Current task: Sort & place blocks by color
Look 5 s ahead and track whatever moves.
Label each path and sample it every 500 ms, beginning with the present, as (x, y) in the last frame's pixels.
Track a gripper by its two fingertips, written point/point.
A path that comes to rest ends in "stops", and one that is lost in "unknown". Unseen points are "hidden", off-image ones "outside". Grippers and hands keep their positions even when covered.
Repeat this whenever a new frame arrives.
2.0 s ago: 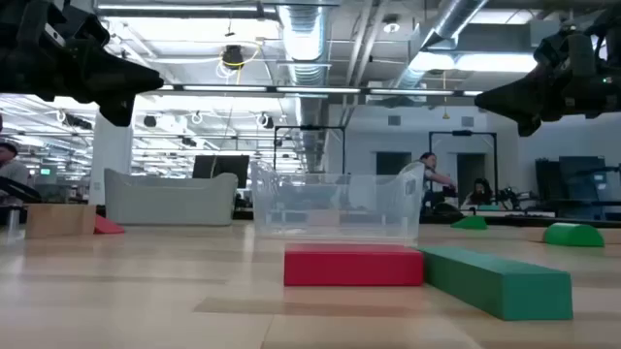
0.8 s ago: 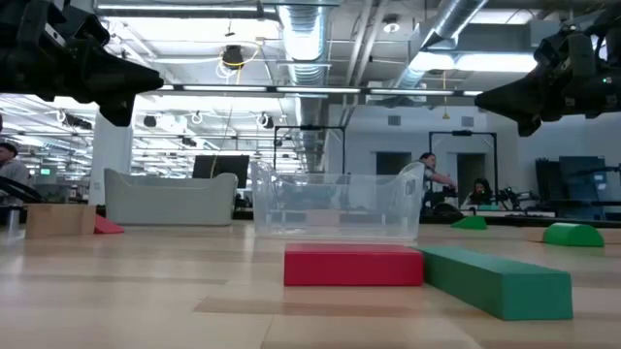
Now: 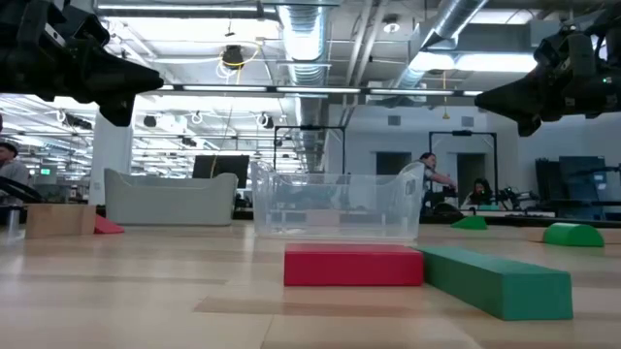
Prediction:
robot's right gripper: (477, 101)/(475, 105) (477, 101)/(475, 105) (477, 101)/(475, 105) (477, 101)/(475, 105) (477, 101)/(475, 105) (477, 101)/(475, 105) (477, 101)/(475, 105) (477, 101)/(475, 105) (477, 101)/(475, 105) (476, 103)/(475, 103) (476, 85)/(475, 88)

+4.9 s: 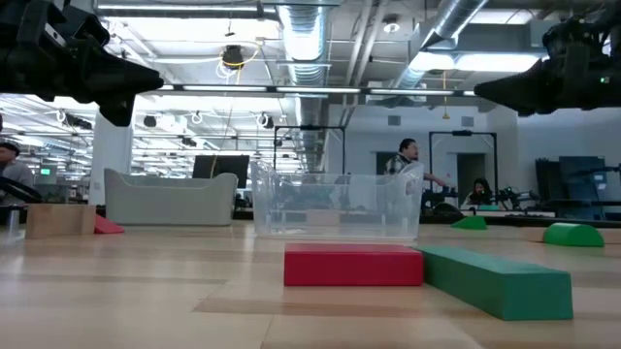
green triangular block: (471, 223) (471, 223) (471, 223) (471, 223) (471, 223) (470, 223) (468, 223) (468, 223) (466, 223) (463, 215) (438, 183)
robot's right gripper: (476, 90)/(475, 92) (476, 81)/(476, 84) (474, 76)/(477, 78) (454, 134)/(468, 137) (453, 174)/(478, 175) (461, 217)/(487, 212) (454, 217)/(479, 214) (445, 216)/(469, 213) (455, 233)/(478, 229) (458, 228)/(468, 227) (405, 147)/(413, 150)

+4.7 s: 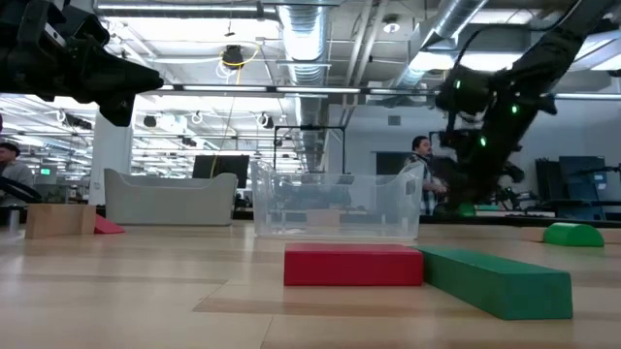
green triangular block: (462, 209) (422, 166) (382, 123) (340, 114) (329, 181) (334, 223) stops
robot's left gripper: (161, 83)/(158, 78) (161, 83)/(158, 78) (161, 83)/(158, 78) (161, 83)/(158, 78) (161, 83)/(158, 78) (161, 83)/(158, 78) (161, 83)/(158, 78) (161, 83)/(158, 78) (164, 57)/(162, 52) (165, 52)/(163, 47) (166, 62)/(164, 55)
robot's right gripper: (443, 205)/(453, 205) (387, 109)/(394, 114) (364, 102)/(369, 110) (333, 114)/(338, 121) (309, 151)/(320, 156) (301, 142)/(313, 148) (283, 110)/(292, 116) (283, 110)/(292, 115) (282, 109)/(291, 114) (296, 86)/(302, 93) (298, 65)/(303, 73)

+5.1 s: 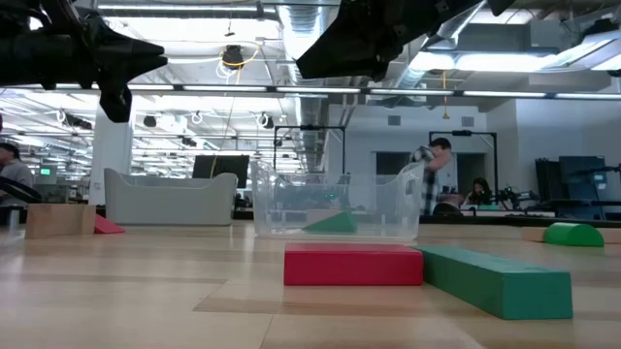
plain wooden block: (60, 220) (60, 220) (60, 220) (60, 220) (60, 220) (60, 220) (60, 220) (60, 220) (62, 220) (70, 212) (80, 191)
robot's left gripper: (166, 61)/(163, 54) (165, 48)/(162, 41) (185, 57)/(183, 50) (172, 113)/(170, 108) (144, 146)/(142, 143) (155, 137)/(155, 133) (135, 119)/(134, 114) (89, 142)/(84, 138) (72, 176)/(59, 169) (72, 210)/(70, 212) (56, 217)/(55, 218)
robot's right gripper: (298, 66)/(303, 74) (299, 72)/(304, 80) (301, 77)/(306, 84) (302, 78)/(307, 85) (302, 73)/(306, 80) (300, 70)/(305, 78) (299, 66)/(304, 75) stops

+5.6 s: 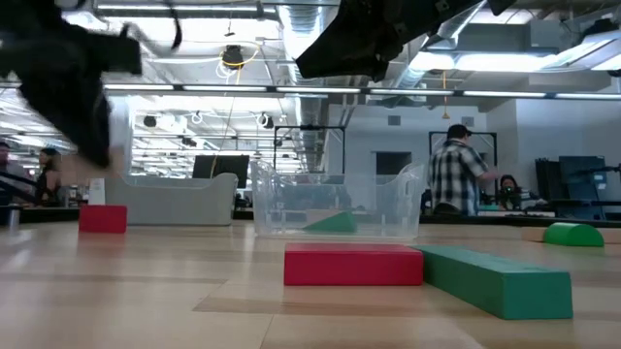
plain wooden block: (91, 166) (161, 129) (175, 151) hidden hidden hidden hidden hidden hidden hidden hidden
red rectangular block: (353, 265) (353, 265) (353, 265) (353, 265) (353, 265) (353, 265) (353, 265) (353, 265) (352, 259) (342, 245) (319, 276)
robot's left gripper: (113, 162)/(112, 162) (168, 115)/(169, 115) (180, 152)/(181, 152) (182, 170)/(185, 170) (199, 135)/(207, 131) (190, 31)/(187, 16) (178, 11)/outside (179, 15)/(175, 0) (182, 20)/(178, 6) (185, 27)/(181, 13) (185, 30)/(182, 16)
robot's right gripper: (297, 64)/(302, 72) (293, 48)/(297, 57) (293, 53)/(297, 62) (294, 57)/(299, 66) (297, 63)/(301, 70) (299, 68)/(304, 77) (290, 37)/(294, 51) outside/(307, 20) (329, 142)/(322, 158) (366, 265)/(340, 253) (345, 253)/(328, 244)

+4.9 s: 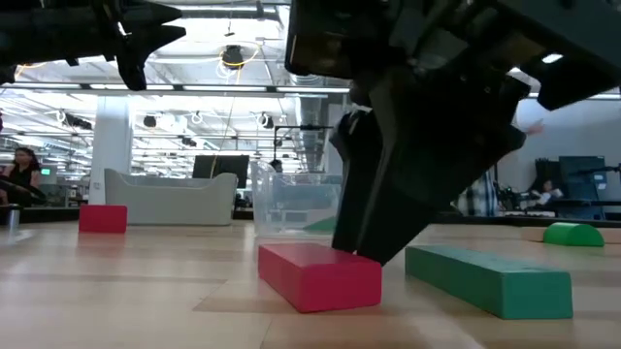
red rectangular block: (319, 276) (319, 276) (319, 276) (319, 276) (319, 276) (319, 276) (319, 276) (334, 274) (352, 251) (393, 137) (519, 5)
long green block: (491, 280) (491, 280) (491, 280) (491, 280) (491, 280) (491, 280) (491, 280) (491, 280) (497, 280) (519, 279) (519, 279)
robot's right gripper: (351, 256)/(332, 246) (284, 197)/(295, 210) (253, 170)/(295, 207) (272, 158)/(312, 189) (247, 107)/(289, 141) (240, 156)/(276, 167) (238, 153)/(302, 170) (249, 250)/(338, 248) (299, 289)/(343, 280) (296, 103)/(317, 113) outside/(515, 13)

